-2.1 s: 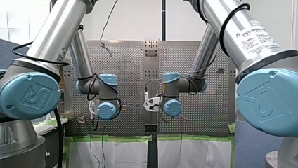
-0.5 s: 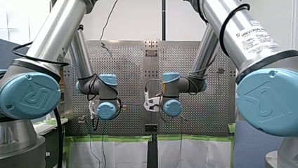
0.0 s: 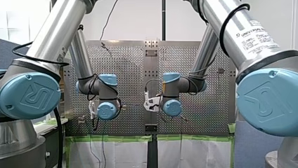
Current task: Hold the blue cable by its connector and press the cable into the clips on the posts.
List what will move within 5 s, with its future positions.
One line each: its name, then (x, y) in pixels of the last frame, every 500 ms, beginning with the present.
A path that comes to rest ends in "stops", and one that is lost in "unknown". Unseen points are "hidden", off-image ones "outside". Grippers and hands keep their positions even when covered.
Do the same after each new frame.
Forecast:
blue cable with connector: (111, 126) (111, 126) (110, 127) (109, 130) (109, 130) (108, 124) (108, 116) (106, 107) (105, 101) (102, 98) (101, 96)
robot's left gripper: (117, 102) (117, 102) (117, 106) (117, 111) (118, 107) (116, 98) (113, 86) (110, 75) (106, 60) (102, 52) (101, 48)
robot's right gripper: (159, 100) (159, 100) (156, 99) (146, 107) (148, 110) (148, 95) (145, 77) (141, 59) (140, 53) (140, 57) (137, 49)

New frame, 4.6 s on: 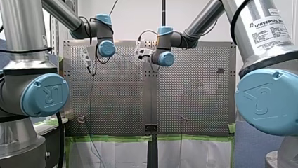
blue cable with connector: (101, 97) (100, 95) (99, 94) (98, 92) (96, 93) stops
robot's left gripper: (102, 51) (100, 48) (98, 43) (94, 43) (93, 46) (89, 48) (90, 44) (91, 47) (91, 48) (89, 48) (91, 50)
robot's right gripper: (139, 55) (136, 47) (135, 36) (134, 39) (132, 43) (134, 43) (136, 41) (141, 42) (139, 46) stops

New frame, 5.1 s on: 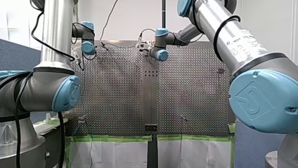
blue cable with connector: (94, 93) (95, 93) (97, 95) (99, 95) stops
robot's left gripper: (92, 50) (94, 53) (94, 54) (95, 53) (97, 42) (101, 41) (101, 42) (101, 42) (105, 42) (112, 44) (114, 43)

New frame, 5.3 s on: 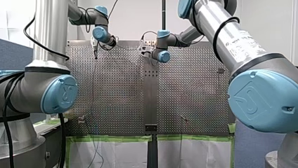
blue cable with connector: (101, 94) (101, 95) (100, 95) (100, 95) (99, 95) (99, 97) (99, 99) (100, 99) (101, 100) (103, 100) (106, 99)
robot's left gripper: (114, 42) (114, 44) (115, 49) (114, 48) (115, 47) (117, 52) (123, 67) (128, 83) (130, 87) (134, 92) (135, 101)
robot's right gripper: (141, 49) (141, 49) (141, 49) (141, 49) (142, 50) (144, 56) (149, 63) (154, 69) (157, 86) (160, 107) (167, 126)

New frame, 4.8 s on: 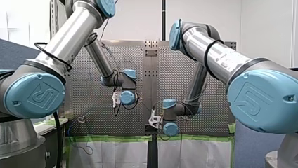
blue cable with connector: (104, 100) (108, 99) (114, 98) (119, 97) (123, 97) (125, 98) (127, 98) (128, 98) (129, 97) stops
robot's left gripper: (135, 98) (137, 106) (143, 115) (153, 122) (160, 126) (164, 122) (167, 124) (169, 125) (171, 123) (173, 127) (175, 126)
robot's right gripper: (163, 118) (173, 131) (181, 121) (191, 110) (205, 119) (205, 118) (206, 123) (207, 121) (209, 120) (211, 119) (212, 118)

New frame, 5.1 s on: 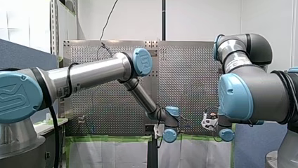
robot's left gripper: (175, 126) (175, 124) (175, 120) (175, 114) (171, 114) (171, 114) (172, 115) (174, 117) (175, 120) (181, 126) (184, 122)
robot's right gripper: (212, 118) (213, 117) (212, 115) (207, 112) (204, 110) stops

